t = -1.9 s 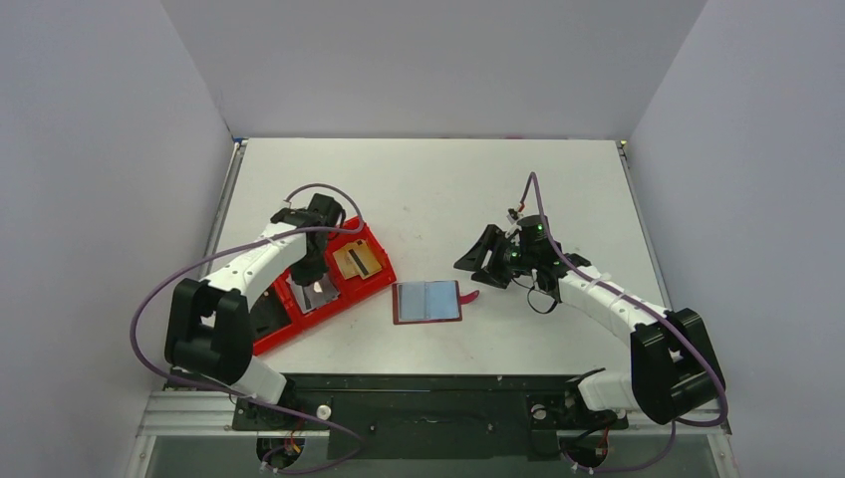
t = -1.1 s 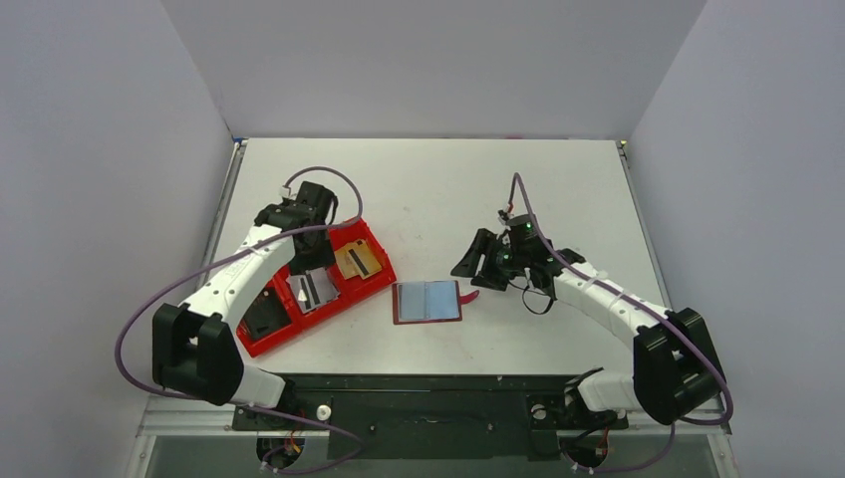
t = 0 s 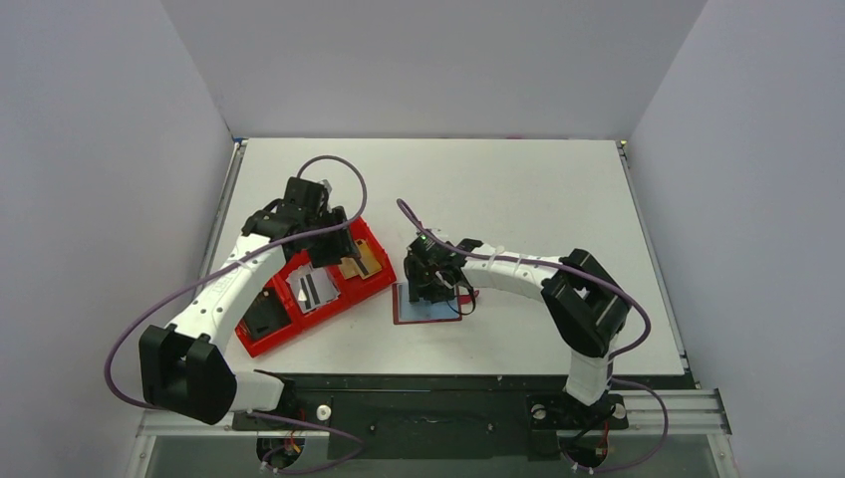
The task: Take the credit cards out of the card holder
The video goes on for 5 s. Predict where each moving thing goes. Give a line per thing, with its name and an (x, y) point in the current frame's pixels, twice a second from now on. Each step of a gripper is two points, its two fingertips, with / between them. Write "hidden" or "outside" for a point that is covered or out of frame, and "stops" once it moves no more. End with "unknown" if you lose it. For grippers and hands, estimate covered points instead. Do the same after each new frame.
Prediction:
robot's left gripper: (343, 260)/(358, 255) (346, 262)/(360, 256) (350, 265)/(364, 259) (380, 283)/(392, 279) (405, 297)/(416, 293) (419, 298)/(425, 296) (425, 301)/(425, 301) (441, 299)/(447, 298) (452, 298)/(460, 296) (442, 286)/(457, 283) (407, 289)/(418, 285)
robot's right gripper: (412, 301)/(427, 301) (413, 301)/(424, 300) (421, 303)/(425, 302) (432, 302)/(432, 302) (432, 302)/(432, 302) (432, 302)/(432, 302) (434, 289)/(443, 290) (455, 264)/(466, 266) (467, 263)/(479, 266) (466, 265)/(480, 269) (439, 283)/(452, 286)

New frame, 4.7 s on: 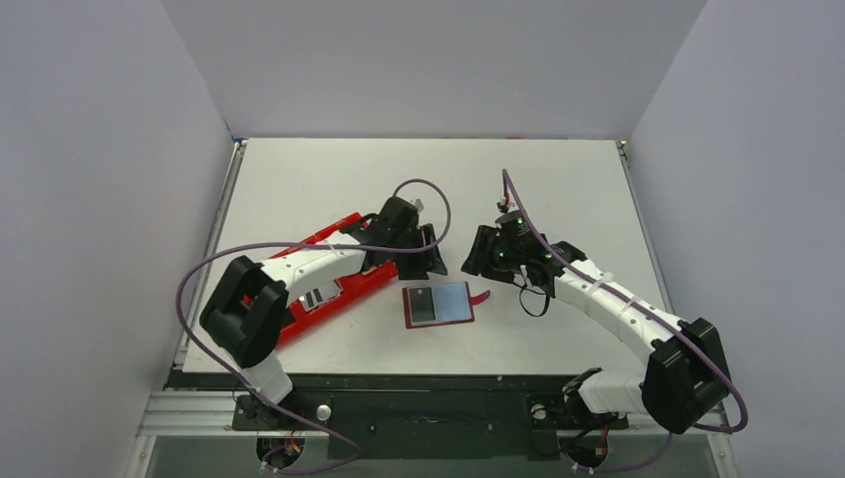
robot's left gripper: (431, 276)/(445, 272) (404, 296)/(410, 294) (407, 301)/(408, 301) (410, 303)/(410, 303) stops
robot's right gripper: (463, 269)/(477, 273) (433, 289)/(444, 291) (423, 292)/(432, 294) (425, 297)/(433, 300) (429, 298)/(437, 301) (432, 297)/(436, 300) (433, 296)/(436, 298) (435, 298)/(438, 300) stops

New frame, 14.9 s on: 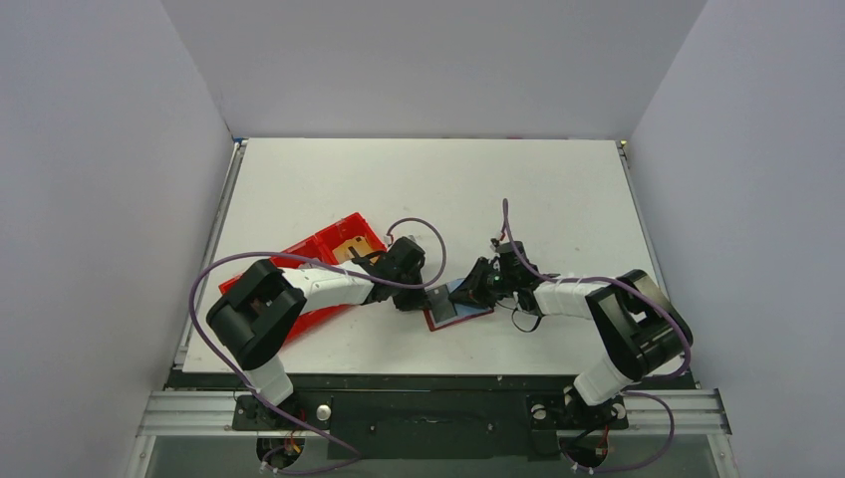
red card holder with blue sleeves: (458, 304) (460, 304) (458, 305) (453, 308) (446, 313) stops
dark credit card: (441, 304) (444, 305) (443, 307) (437, 312) (432, 317) stops
robot's left gripper: (430, 309)/(430, 309) (430, 309)/(430, 309) (432, 311)/(432, 311) (430, 312)/(430, 312) (417, 322)/(419, 322) (407, 323)/(414, 321) stops
robot's right gripper: (449, 297)/(450, 298) (450, 297)/(450, 297) (457, 300)/(457, 300) (458, 302)/(458, 302) (452, 307)/(452, 307) (449, 309)/(449, 309) (440, 305)/(441, 305) (438, 311)/(439, 311) stops

